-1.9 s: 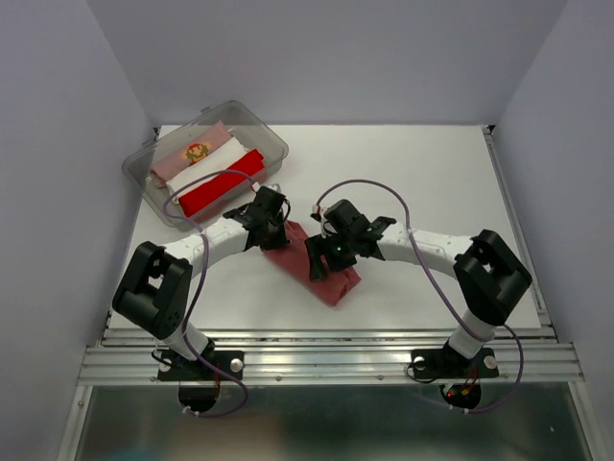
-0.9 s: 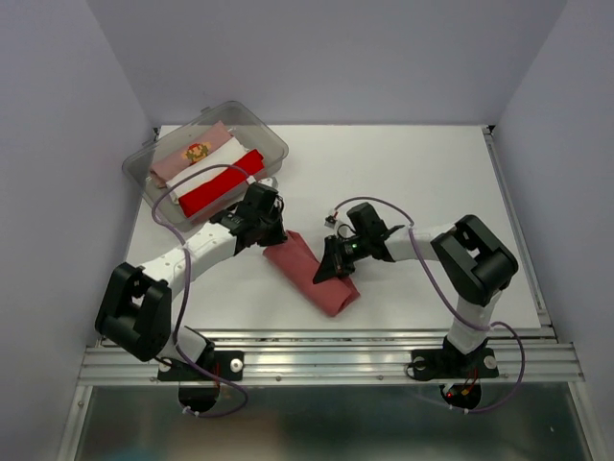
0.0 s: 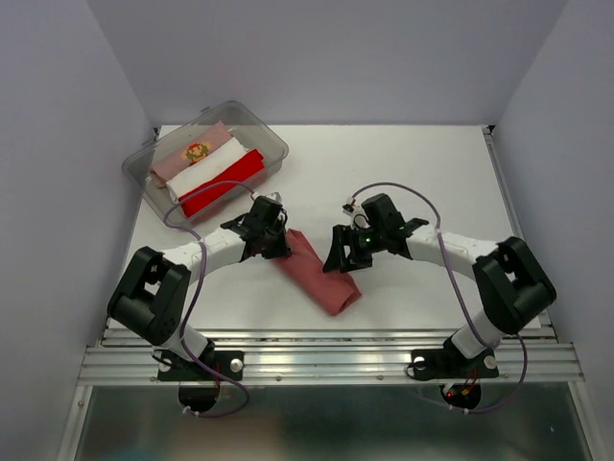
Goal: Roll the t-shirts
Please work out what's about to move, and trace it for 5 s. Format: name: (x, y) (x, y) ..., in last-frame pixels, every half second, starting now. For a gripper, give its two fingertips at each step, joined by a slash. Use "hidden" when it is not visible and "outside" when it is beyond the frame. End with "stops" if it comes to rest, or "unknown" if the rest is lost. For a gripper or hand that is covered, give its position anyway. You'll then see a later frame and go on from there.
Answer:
dusty red t-shirt: (315, 273) (315, 273) (314, 275) (315, 278) (316, 278) (316, 278) (316, 276) (316, 277) (314, 285) (312, 289) (311, 290)
robot's left gripper: (290, 253)/(290, 253) (290, 252)/(290, 252) (291, 247)/(291, 247) (291, 246)/(291, 246) (280, 206)/(280, 206) (234, 210)/(234, 210) (236, 217)/(236, 217) (238, 219)/(238, 219) (249, 228)/(249, 228) (284, 259)/(284, 259) (287, 268)/(287, 268)
robot's right gripper: (323, 270)/(338, 271) (324, 294)/(338, 290) (333, 301)/(333, 301) (336, 300)/(345, 298) (323, 275)/(342, 265) (302, 289)/(317, 272) (305, 290)/(320, 273) (310, 285)/(315, 280) (306, 297)/(310, 292) stops

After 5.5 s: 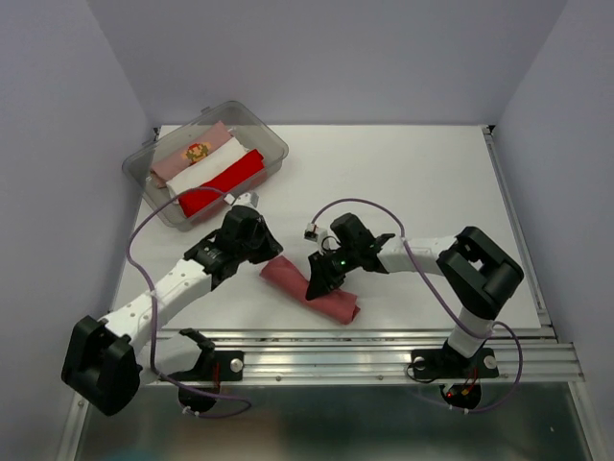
dusty red t-shirt: (310, 290) (311, 290) (313, 289) (312, 290) (312, 291) (312, 292) (313, 292) (314, 291) (309, 291) (305, 280) (310, 262)
robot's left gripper: (281, 248)/(281, 248) (282, 269)/(282, 269) (284, 270)/(284, 270) (284, 271)/(284, 271) (281, 257)/(281, 257) (294, 270)/(294, 270) (297, 274)/(297, 274) (297, 270)/(297, 270) (295, 264)/(295, 264) (283, 250)/(283, 250) (261, 254)/(263, 254)
robot's right gripper: (308, 296)/(311, 294) (308, 296)/(311, 293) (328, 280)/(331, 278) (340, 309)/(340, 309) (341, 291)/(341, 291) (353, 303)/(353, 303) (350, 301)/(350, 301) (352, 292)/(374, 301) (350, 306)/(356, 309) (343, 269)/(343, 269) (353, 249)/(364, 247)

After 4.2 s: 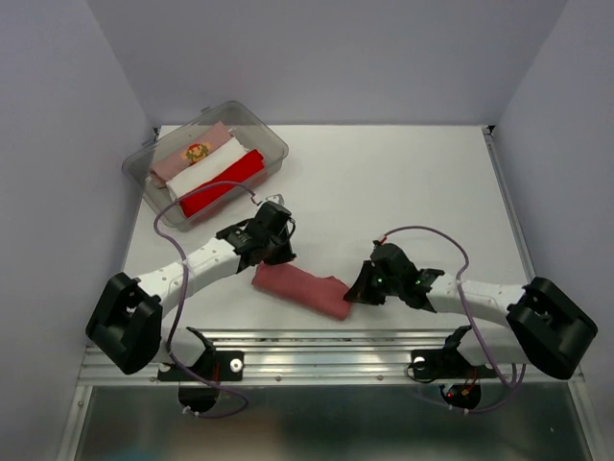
dusty red t-shirt: (302, 290) (307, 272) (312, 256) stops
clear plastic bin: (206, 165) (206, 165) (206, 165) (206, 165) (206, 165) (206, 165) (206, 165) (206, 165) (207, 165) (218, 165) (241, 166)
robot's left gripper: (292, 256)/(292, 256) (271, 249)/(271, 249) (264, 257)/(265, 256) (270, 256)/(270, 256) (265, 252)/(265, 252) (250, 210)/(257, 207) (234, 210)/(254, 201) (254, 159)/(275, 151) (273, 161)/(293, 153) (298, 163)/(317, 155) (318, 169)/(338, 161)
robot's right gripper: (346, 296)/(346, 296) (350, 254)/(350, 254) (351, 248)/(372, 244) (346, 241)/(356, 240) (341, 256)/(349, 256) (342, 231)/(364, 232) (358, 235)/(378, 241) (355, 235)/(375, 241) (354, 236)/(374, 242) (354, 237)/(374, 243) (357, 244)/(377, 251)

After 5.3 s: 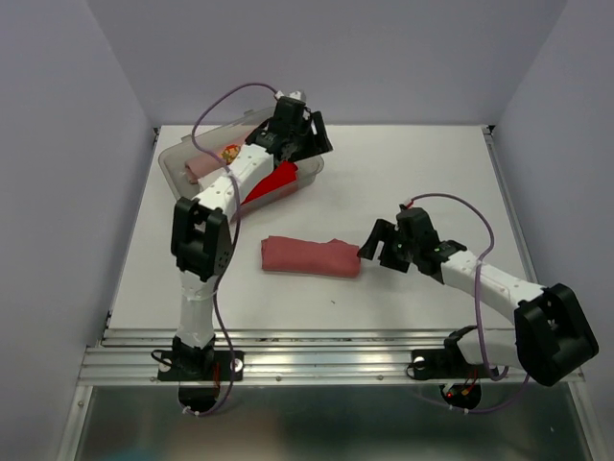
robot's left gripper: (309, 155)/(331, 148) (277, 170)/(300, 162) (251, 246)/(273, 233) (246, 276)/(266, 260) (254, 270)/(271, 255) (263, 264)/(276, 251) (254, 259)/(272, 245) (264, 250)/(277, 241) (270, 247)/(274, 244) (267, 251)/(270, 248) (267, 251)/(271, 249)
robot's right gripper: (357, 254)/(377, 262) (344, 259)/(359, 268) (346, 260)/(353, 264) (347, 260)/(351, 263) (347, 260)/(351, 263) (347, 261)/(350, 263) (346, 261)/(350, 263) (346, 261)/(349, 263) (346, 261)/(354, 265) (360, 255)/(378, 263) (349, 254)/(369, 262)

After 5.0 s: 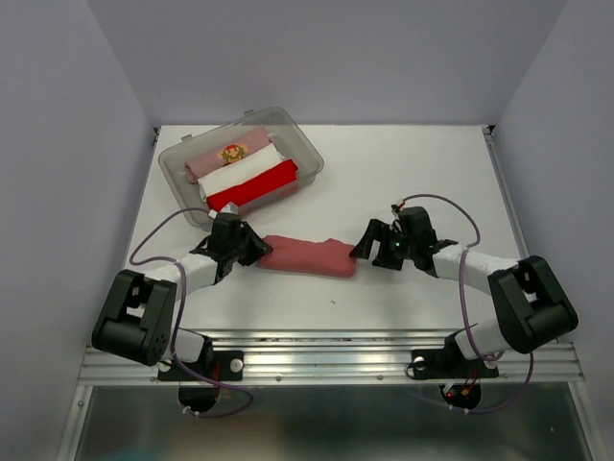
dusty red t-shirt: (307, 256) (307, 256) (307, 256) (307, 257) (308, 258) (308, 258) (302, 235) (285, 186) (268, 161) (258, 177) (257, 182)
robot's left gripper: (267, 251)/(271, 249) (268, 250)/(271, 248) (268, 250)/(271, 248) (268, 250)/(271, 248) (268, 250)/(271, 248) (267, 249)/(271, 247) (257, 228)/(261, 225) (238, 185)/(243, 182) (222, 169)/(226, 166) (216, 185)/(220, 182) (216, 192)/(220, 189)
robot's right gripper: (349, 254)/(369, 262) (338, 248)/(355, 255) (337, 249)/(352, 256) (342, 249)/(360, 257) (343, 257)/(348, 259) (346, 259)/(349, 260) (341, 231)/(344, 232) (326, 174)/(329, 174) (300, 142)/(303, 142) (287, 156)/(289, 156) (285, 160)/(287, 160)

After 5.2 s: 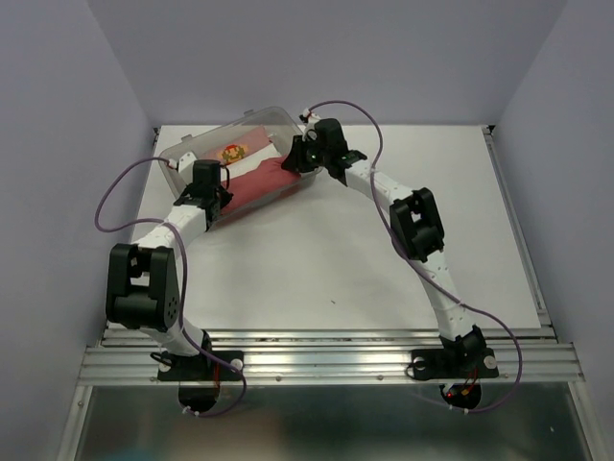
robot's left gripper: (218, 198)/(221, 195) (218, 200)/(222, 197) (218, 202)/(222, 199) (212, 207)/(221, 199) (202, 212)/(220, 198) (213, 185)/(213, 185) (223, 202)/(223, 202) (218, 193)/(218, 193) (195, 167)/(206, 160) (205, 195)/(227, 187) (204, 202)/(227, 195)
robot's right gripper: (284, 164)/(287, 164) (284, 164)/(286, 163) (284, 165)/(286, 164) (282, 170)/(290, 168) (281, 166)/(298, 161) (285, 153)/(290, 152) (282, 169)/(283, 169) (284, 168)/(288, 167) (307, 149)/(335, 143) (392, 206)/(426, 210) (413, 233)/(446, 242)

